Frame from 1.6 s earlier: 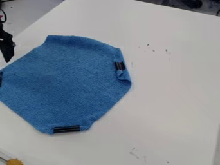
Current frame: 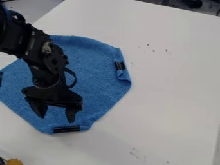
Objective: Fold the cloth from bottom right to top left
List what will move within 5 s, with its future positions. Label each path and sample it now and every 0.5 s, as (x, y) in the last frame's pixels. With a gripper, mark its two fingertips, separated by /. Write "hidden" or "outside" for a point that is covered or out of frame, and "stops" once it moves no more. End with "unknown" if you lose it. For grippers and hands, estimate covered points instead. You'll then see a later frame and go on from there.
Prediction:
blue cloth with black tape: (65, 83) (65, 83) (65, 83) (65, 83) (65, 83) (65, 83) (65, 83) (65, 83) (65, 82) (65, 81) (65, 74)
black robot gripper: (42, 118)/(71, 123) (48, 125)/(76, 129) (53, 132)/(80, 134) (57, 133)/(81, 135) (61, 123)/(78, 125) (65, 105)/(71, 106) (65, 107)/(78, 109) (71, 122)/(97, 125) (75, 127)/(93, 128) (78, 127)/(86, 128) (77, 95)/(83, 96)

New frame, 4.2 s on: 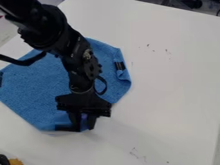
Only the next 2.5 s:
blue cloth with black tape: (65, 82) (65, 79) (65, 71) (63, 65) (62, 63) (61, 61)
black robot gripper: (77, 128)/(91, 130) (78, 119)/(84, 120) (77, 79)/(82, 80) (73, 70)/(79, 72) (66, 60)/(78, 65) (59, 50)/(77, 58)

